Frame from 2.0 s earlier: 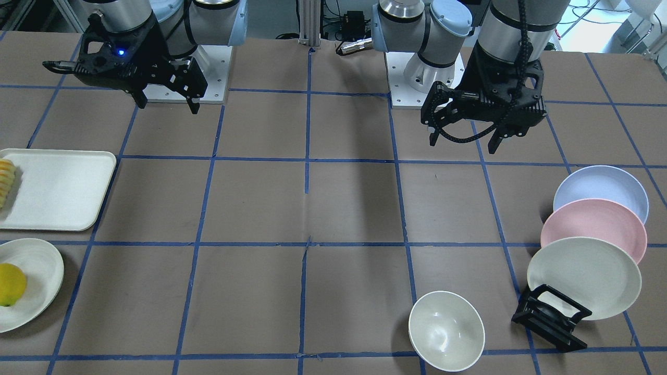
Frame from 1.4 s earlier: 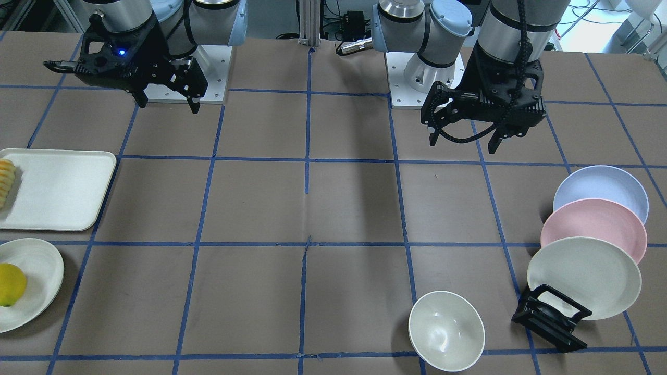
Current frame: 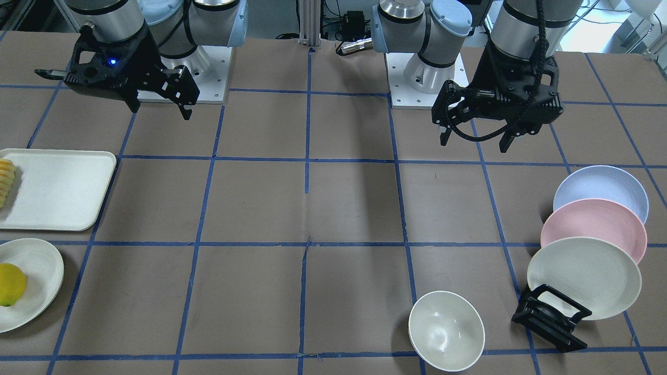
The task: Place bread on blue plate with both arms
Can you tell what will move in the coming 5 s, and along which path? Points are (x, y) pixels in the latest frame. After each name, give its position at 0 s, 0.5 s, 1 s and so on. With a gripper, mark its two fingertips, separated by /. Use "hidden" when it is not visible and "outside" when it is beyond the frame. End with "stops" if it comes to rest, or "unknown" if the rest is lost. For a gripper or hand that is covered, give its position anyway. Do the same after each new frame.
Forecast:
blue plate: (601, 200) (601, 200) (601, 200) (601, 200) (601, 200) (601, 200) (601, 200) (601, 200) (608, 198) (617, 195) (635, 168)
ridged yellow bread: (2, 184) (2, 184) (2, 184) (2, 184) (2, 184) (2, 184) (2, 184) (2, 184) (5, 186) (7, 189) (16, 183)
robot's left gripper: (500, 149)/(446, 143) (576, 150)/(525, 153) outside/(638, 148) outside outside/(656, 169) (658, 160)/(639, 182) (649, 169)/(633, 189) (641, 174)/(630, 189) (635, 180)/(635, 181) (644, 174)/(644, 174) outside
robot's right gripper: (186, 116)/(139, 110) (126, 128)/(79, 121) (57, 133)/(16, 127) (10, 145)/outside outside (2, 179)/outside (7, 184)/outside (11, 186)/outside (12, 186)/outside (5, 189)/outside (4, 183)/outside

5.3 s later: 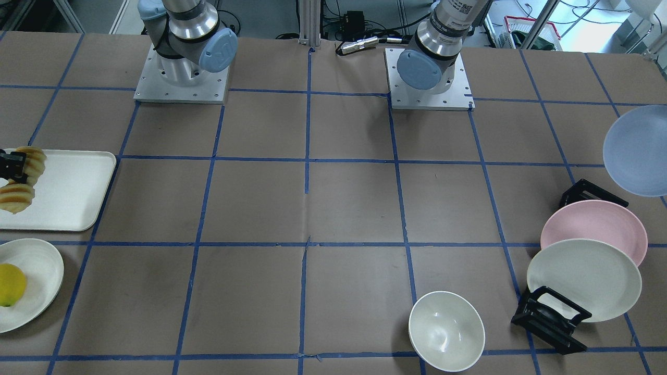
blue plate: (647, 150) (629, 133) (561, 149) (458, 188) (360, 224) (329, 231) (310, 236) stops
ridged yellow bread: (22, 179) (78, 178) (109, 178) (124, 178) (139, 178) (157, 178) (183, 186) (222, 207) (261, 228) (283, 236) (294, 235)
robot's left gripper: outside outside (599, 128)/(599, 128) (486, 186)/(486, 186) (402, 221)/(402, 221) (368, 238)/(368, 238) (350, 238)/(350, 238) (368, 256)/(343, 252) (424, 246)/(381, 244) (469, 182)/(418, 183) (478, 130)/(426, 132)
robot's right gripper: (26, 179)/(21, 179) (86, 179)/(82, 179) (122, 176)/(118, 175) (132, 176)/(128, 175) (141, 177)/(137, 177) (161, 177)/(156, 177) (179, 180)/(174, 180) (211, 200)/(207, 200) (257, 230)/(253, 229) (299, 234)/(295, 233) (309, 230)/(305, 229)

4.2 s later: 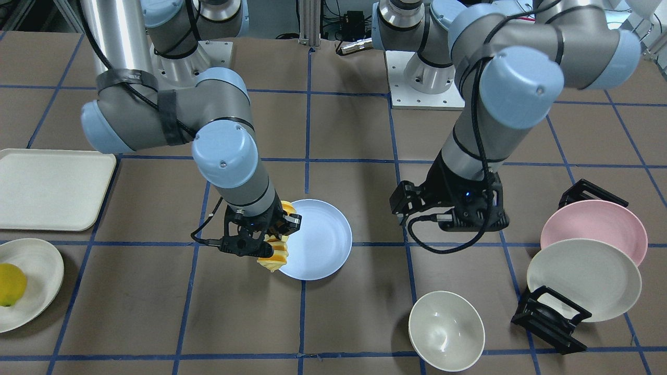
ridged yellow bread: (277, 236) (288, 235) (299, 234) (304, 233) stops
robot's left gripper: (448, 221)/(401, 221) (479, 152)/(426, 153) (473, 126)/(421, 126) (470, 118)/(419, 117) (472, 118)/(422, 118) (473, 120)/(422, 121) (473, 121)/(423, 122) (473, 121)/(423, 122) (475, 121)/(424, 122) (470, 124)/(420, 124) (466, 126)/(416, 125)
robot's right gripper: (278, 233)/(274, 233) (306, 233)/(303, 232) (310, 229)/(305, 228) (319, 231)/(296, 228) (311, 237)/(273, 231) (249, 218)/(205, 211) (192, 159)/(144, 152) (188, 128)/(139, 121) (185, 126)/(136, 119) stops

